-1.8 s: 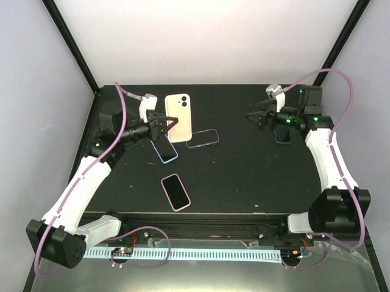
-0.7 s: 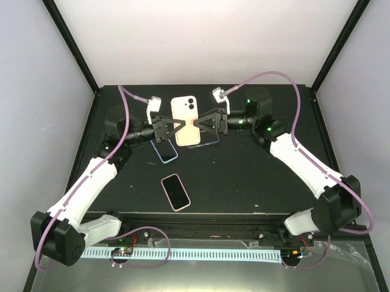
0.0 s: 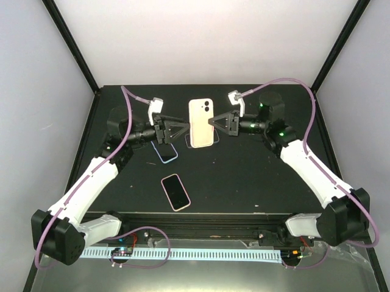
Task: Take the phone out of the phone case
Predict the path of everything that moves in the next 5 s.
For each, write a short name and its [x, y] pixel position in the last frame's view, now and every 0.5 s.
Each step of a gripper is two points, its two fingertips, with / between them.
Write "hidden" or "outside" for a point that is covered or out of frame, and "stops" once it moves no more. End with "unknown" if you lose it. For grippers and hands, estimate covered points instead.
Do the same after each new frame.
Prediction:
pink phone case: [202, 123] [241, 133] [283, 160] [288, 164] stops
left gripper: [190, 125]/[185, 121] [191, 128]/[183, 120] [192, 128]/[183, 120] [192, 126]/[183, 120] [193, 126]/[184, 120] [194, 125]/[184, 120] [195, 128]/[185, 126] [195, 132]/[186, 133] [198, 138]/[188, 138] [201, 144]/[191, 144] [205, 148]/[194, 148]
right gripper: [208, 121]/[210, 121] [248, 132]/[250, 132] [289, 158]/[290, 159] [293, 161]/[294, 163] [293, 163]/[295, 164] [289, 162]/[290, 158] [288, 152]/[290, 146] [288, 140]/[291, 134] [285, 134]/[289, 128] [280, 132]/[286, 127] [277, 128]/[283, 124]

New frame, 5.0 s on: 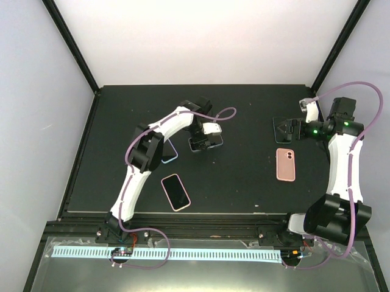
blue phone with black screen: [206, 142] [205, 143] [205, 140] [211, 129] [215, 126] [217, 125] [216, 130] [215, 141] [212, 147] [205, 135] [198, 116]
clear phone case with white ring: [206, 142] [205, 143] [205, 140] [211, 129] [215, 126] [217, 125] [216, 130] [215, 141] [212, 147] [205, 135] [198, 116]
left gripper: [205, 148]/[194, 148] [205, 150]/[195, 150] [206, 147]/[195, 149] [211, 139]/[200, 143] [215, 136]/[205, 141] [216, 137]/[205, 142] [213, 141]/[205, 145] [209, 148]/[205, 151] [210, 150]/[207, 152] [205, 137]/[203, 139] [199, 118]/[196, 120]
right gripper: [277, 127]/[283, 123] [272, 116]/[278, 119] [256, 110]/[263, 118] [233, 114]/[238, 117] [226, 115]/[229, 117] [228, 112]/[231, 116] [226, 118]/[229, 119] [221, 128]/[224, 126] [217, 135]/[220, 132] [215, 132]/[218, 126] [214, 126]/[217, 115]

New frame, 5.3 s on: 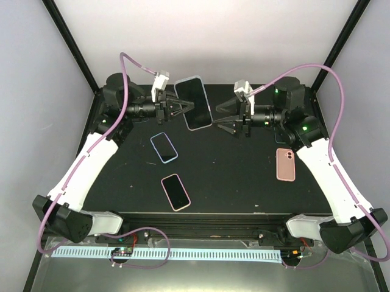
blue phone with black screen: [193, 103] [193, 102] [193, 102] [193, 104] [194, 106] [193, 107] [193, 108] [193, 107] [194, 105] [197, 107] [200, 116]
clear phone case with white ring: [193, 103] [193, 102] [193, 102] [193, 104] [194, 106] [193, 107] [193, 108] [193, 107] [194, 105] [197, 107] [200, 116]
left gripper: [194, 106]/[192, 108] [194, 104]/[191, 106] [194, 105]/[191, 106] [194, 106]/[192, 108] [194, 108]/[192, 110] [194, 109]/[192, 111] [193, 109]/[191, 111] [193, 109]/[190, 111] [194, 107]/[191, 109] [197, 109]/[194, 110] [200, 117]/[197, 118]
right gripper: [213, 122]/[216, 108] [212, 119]/[214, 111] [213, 120]/[214, 116] [213, 124]/[214, 120] [213, 129]/[214, 124] [213, 130]/[214, 126] [212, 130]/[214, 126] [212, 129]/[214, 126] [213, 126]/[215, 123] [219, 123]/[221, 120] [226, 127]/[228, 120]

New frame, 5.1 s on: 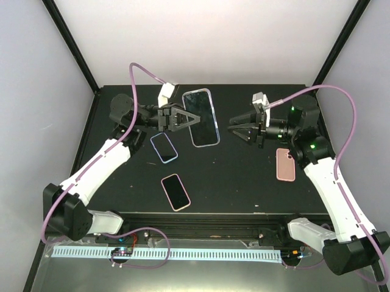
blue phone with black screen: [201, 118] [202, 117] [202, 118] [201, 117] [201, 114] [200, 110] [200, 108] [207, 113] [209, 113] stops
clear phone case with white ring: [201, 118] [202, 117] [202, 118] [201, 117] [201, 114] [200, 110] [200, 108] [207, 113] [209, 113] stops
left gripper: [200, 119]/[198, 120] [202, 119]/[199, 120] [202, 119]/[199, 120] [201, 118]/[199, 120] [200, 114]/[198, 116] [199, 110]/[197, 112] [200, 109]/[197, 111] [207, 115]/[204, 117] [210, 114]/[207, 116] [209, 120]/[206, 121] [208, 118]/[208, 117]
right gripper: [227, 128]/[230, 120] [221, 138]/[222, 131] [219, 140]/[221, 134] [218, 141]/[220, 134] [218, 136]/[220, 132] [219, 129]/[221, 127] [221, 125]/[222, 123] [223, 121]/[225, 122] [225, 117]/[227, 120] stops

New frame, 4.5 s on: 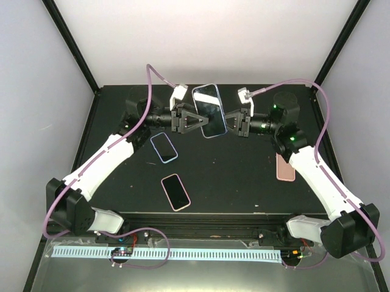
blue phone with black screen: [210, 111] [211, 112] [213, 114] [215, 111] [219, 102] [221, 103] [221, 104] [222, 106] [223, 107] [223, 107] [226, 107]
clear phone case with white ring: [210, 111] [211, 112] [213, 114] [215, 111] [219, 102] [221, 104] [221, 105] [222, 106] [223, 107] [223, 108] [226, 108]
left gripper: [208, 120]/[206, 122] [208, 118]/[208, 117] [208, 115]/[210, 113] [210, 118]/[209, 110] [213, 124]/[207, 105] [225, 122]/[219, 108] [227, 122]/[221, 108] [227, 122]/[222, 110] [228, 123]/[223, 111] [229, 123]/[224, 111] [232, 123]/[227, 112]
right gripper: [224, 116]/[225, 120] [225, 118]/[227, 122] [227, 120]/[229, 124] [228, 116]/[229, 121] [230, 108]/[231, 116] [231, 108]/[232, 116] [232, 108]/[233, 116] [233, 111]/[234, 117] stops

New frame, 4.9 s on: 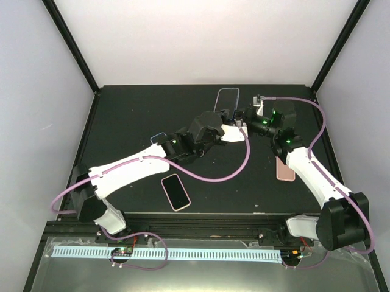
blue phone with black screen: [226, 106] [227, 107] [227, 110] [227, 111] [228, 109] [228, 109] [220, 99] [205, 80] [196, 73] [198, 82] [201, 84]
clear phone case with white ring: [226, 108] [227, 108] [227, 111] [227, 112] [228, 111] [228, 111] [229, 114] [231, 118] [238, 128] [252, 149] [254, 158]
left gripper: [232, 123]/[227, 111] [233, 123]/[228, 114] [233, 124]/[227, 116] [232, 122]/[227, 116] [231, 119]/[226, 113] [231, 119]/[226, 114] [222, 108]/[217, 104] [207, 88]/[201, 86] [197, 79]/[191, 78] [197, 86]/[192, 85] [200, 88]/[195, 86]
right gripper: [235, 112]/[236, 118] [236, 112]/[236, 118] [236, 113]/[236, 119] [236, 113]/[236, 119] [237, 112]/[236, 118] [237, 113]/[237, 119] [238, 117]/[238, 122] [239, 123]/[239, 127] [245, 134]/[246, 137] [259, 154]/[260, 157] [259, 160]/[261, 163]

